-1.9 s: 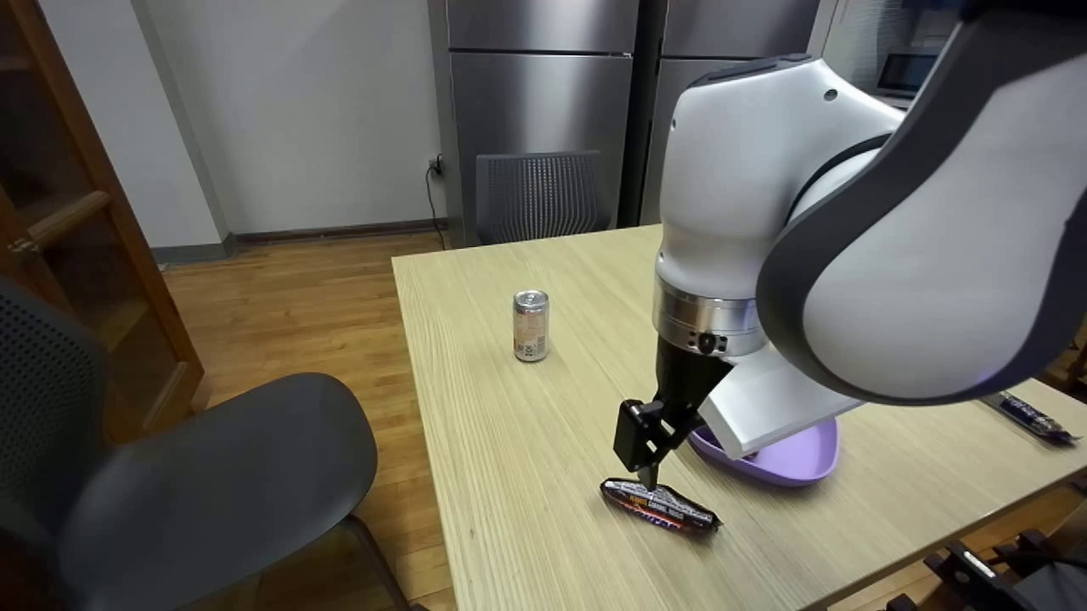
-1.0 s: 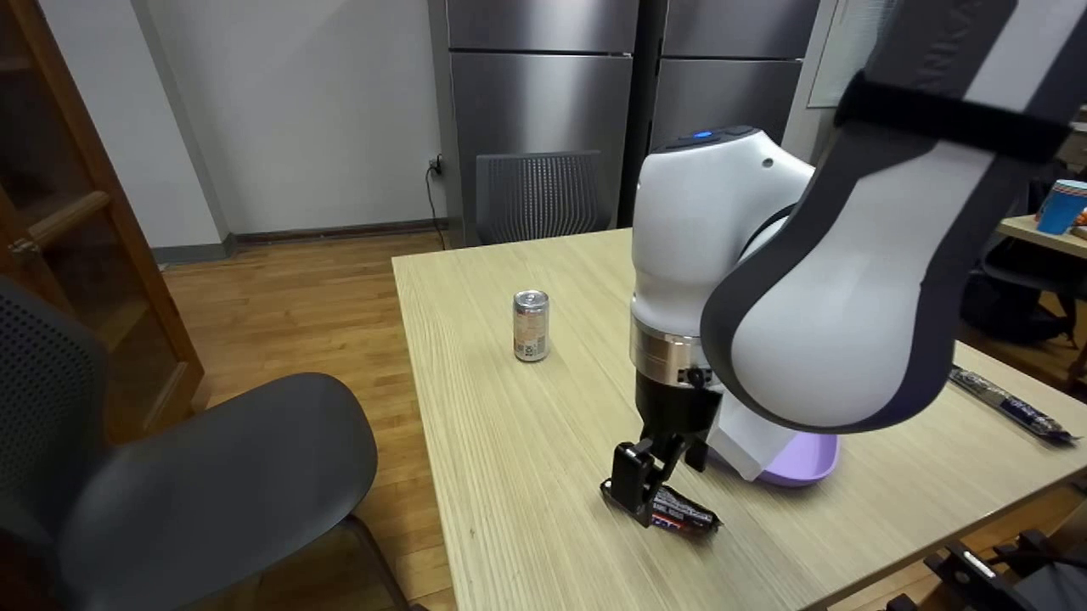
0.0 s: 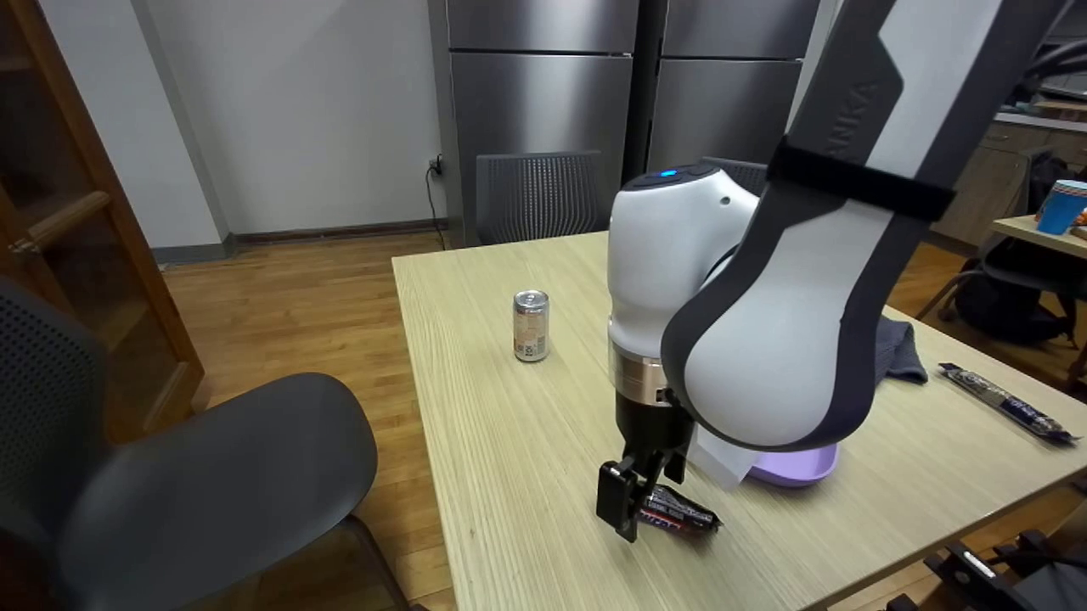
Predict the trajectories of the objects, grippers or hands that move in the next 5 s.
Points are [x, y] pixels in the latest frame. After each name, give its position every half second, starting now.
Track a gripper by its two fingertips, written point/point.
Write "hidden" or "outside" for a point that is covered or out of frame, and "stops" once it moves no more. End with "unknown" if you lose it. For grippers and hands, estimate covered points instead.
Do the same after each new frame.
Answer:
dark brown candy bar: [659, 506] [659, 506] [662, 514] [664, 517] [666, 488] [685, 448] [731, 438] [777, 434] [813, 437] [833, 433] [828, 433]
gripper: [669, 478]/[629, 533] [669, 481]/[630, 535] [658, 499]/[640, 524] [645, 506]/[639, 515] [647, 476]/[641, 483] [666, 434]/[659, 440] [707, 417]/[699, 422] [758, 420]/[749, 424] [800, 427]/[791, 430] [825, 423]/[815, 424] [821, 430]/[810, 430]

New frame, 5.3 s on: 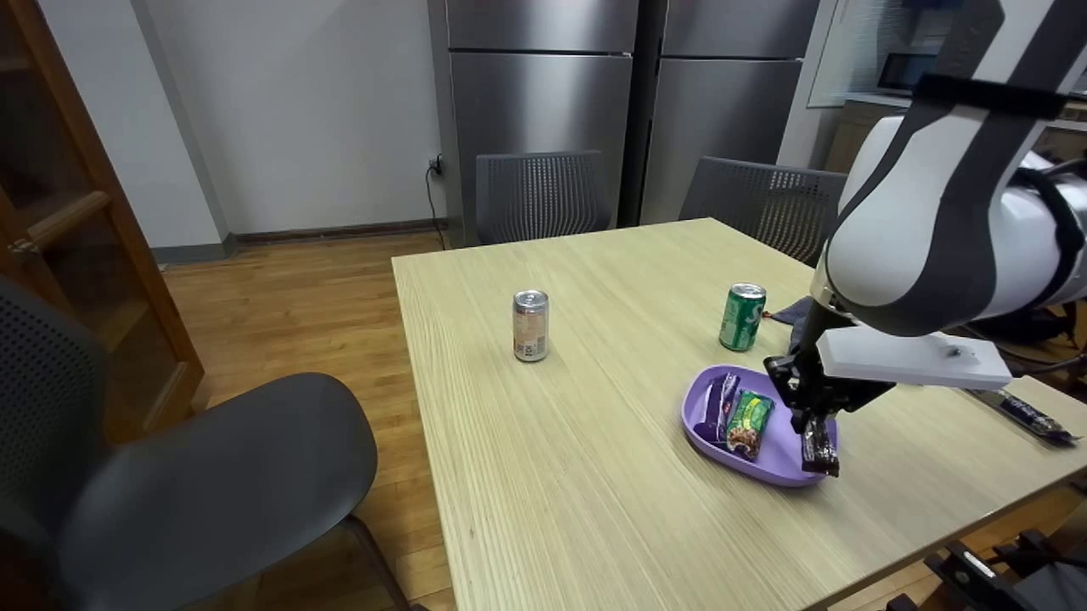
dark brown candy bar: [817, 434] [799, 435] [784, 436] [778, 436] [776, 434] stops
green granola bar: [747, 424] [747, 424] [747, 424] [745, 422] [740, 419] [728, 414] stops
purple snack bar: [718, 409] [718, 409] [718, 409] [717, 409] [713, 408] [703, 404] stops
gripper: [809, 428]/[798, 428] [794, 426]/[784, 425] [780, 434]/[769, 433] [776, 434]/[766, 432] [783, 433]/[757, 429] [807, 429]/[743, 418] [808, 425]/[739, 412] [804, 420]/[736, 405] [796, 412]/[729, 393] [821, 408]/[752, 387] [865, 402]/[791, 382]

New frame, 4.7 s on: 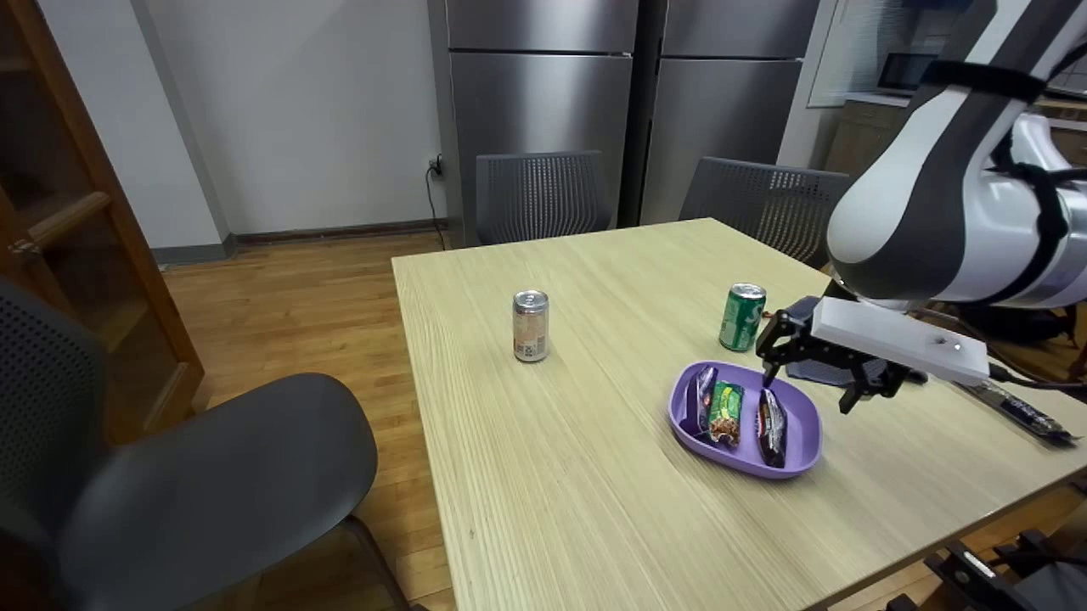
gripper: [838, 406]/[767, 385] [894, 399]/[818, 380] [944, 396]/[862, 379] [951, 397]/[868, 380] [948, 396]/[866, 379] [929, 375]/[851, 359] [927, 365]/[852, 348] [940, 360]/[866, 342] [957, 359]/[883, 341] [973, 361]/[901, 346] [987, 367]/[915, 355]

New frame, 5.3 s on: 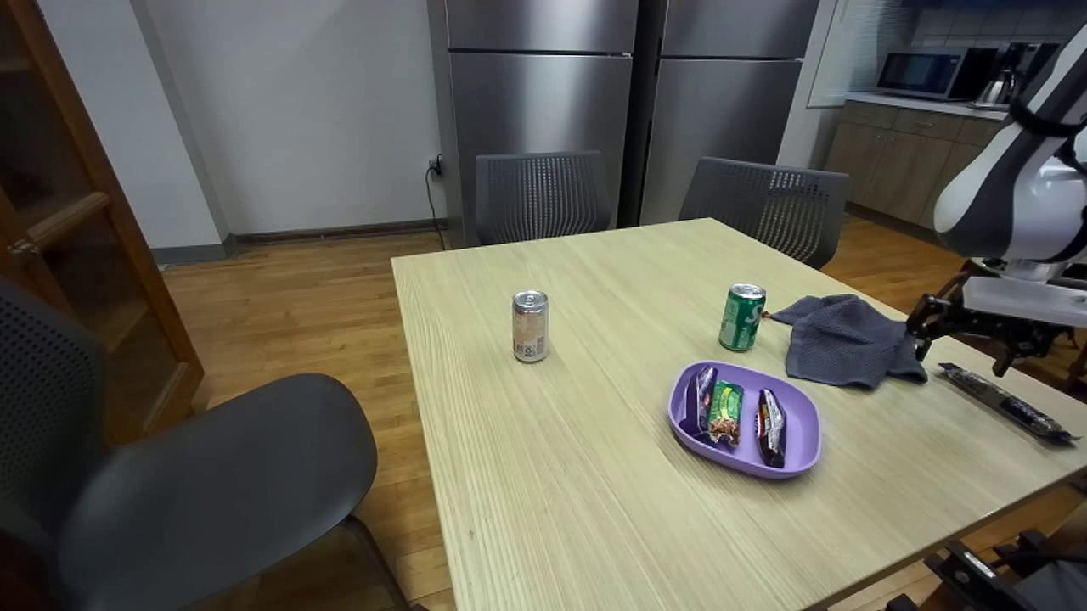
gripper: [995, 371]/[923, 360] [1020, 379]/[948, 369] [1026, 388]/[954, 381] [1019, 393]/[949, 386] [1011, 395]/[943, 387] [1015, 397]/[947, 388] [990, 392]/[959, 388] [981, 389]/[960, 386] [987, 385]/[973, 384] [993, 381]/[993, 381] [992, 380]/[992, 380]

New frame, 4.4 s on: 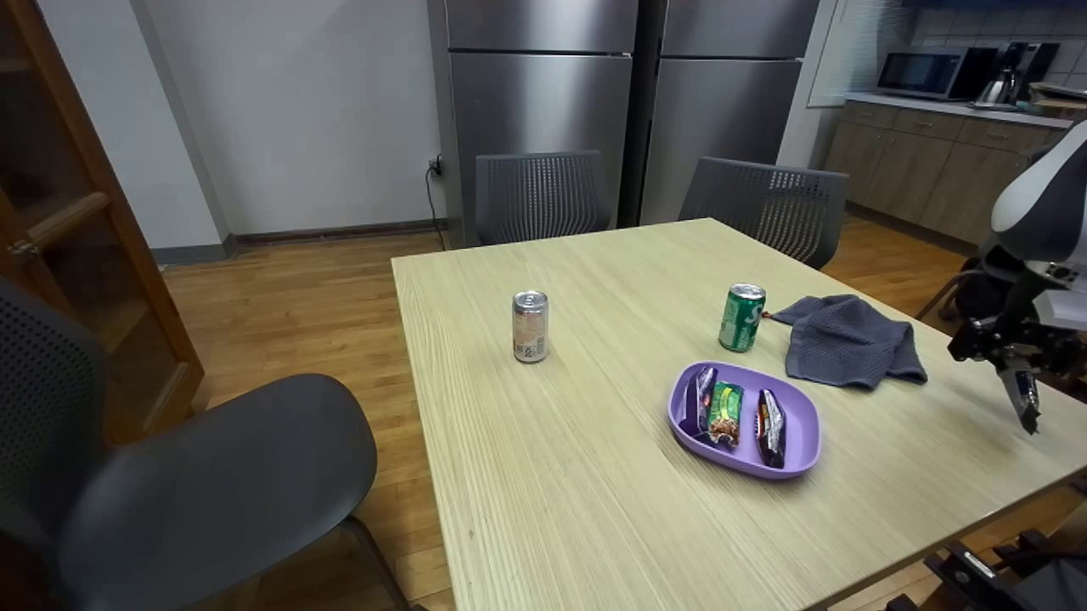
long dark blue snack bar: [1017, 389] [1011, 389] [1005, 389] [975, 386] [939, 384] [895, 385] [855, 387] [826, 391] [809, 395] [797, 400] [781, 407]
gripper: [991, 381]/[991, 381] [995, 381]/[995, 381] [973, 378]/[973, 378] [942, 377]/[942, 377] [906, 373]/[906, 373] [866, 374]/[866, 374] [827, 376]/[827, 376] [800, 380]/[800, 380] [785, 385]/[785, 385] [776, 390]/[776, 390] [764, 393]/[764, 393]

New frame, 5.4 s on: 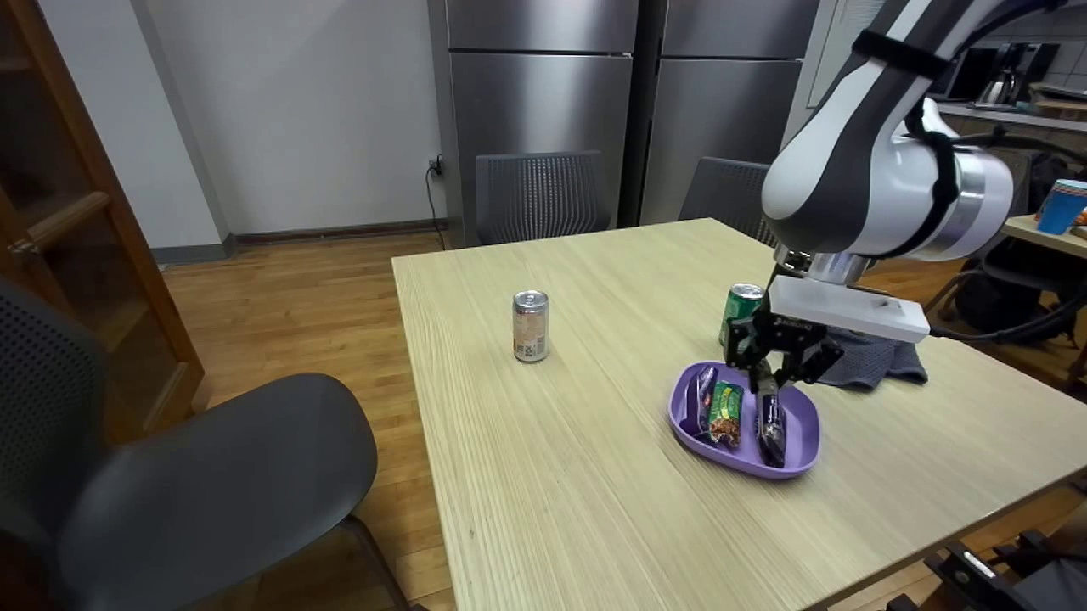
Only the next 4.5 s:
gripper: [765, 396]/[750, 393] [785, 393]/[732, 383] [794, 390]/[728, 377] [812, 383]/[745, 370] [842, 373]/[775, 359] [865, 365]/[797, 351] [879, 354]/[811, 339] [888, 351]/[821, 336] stops

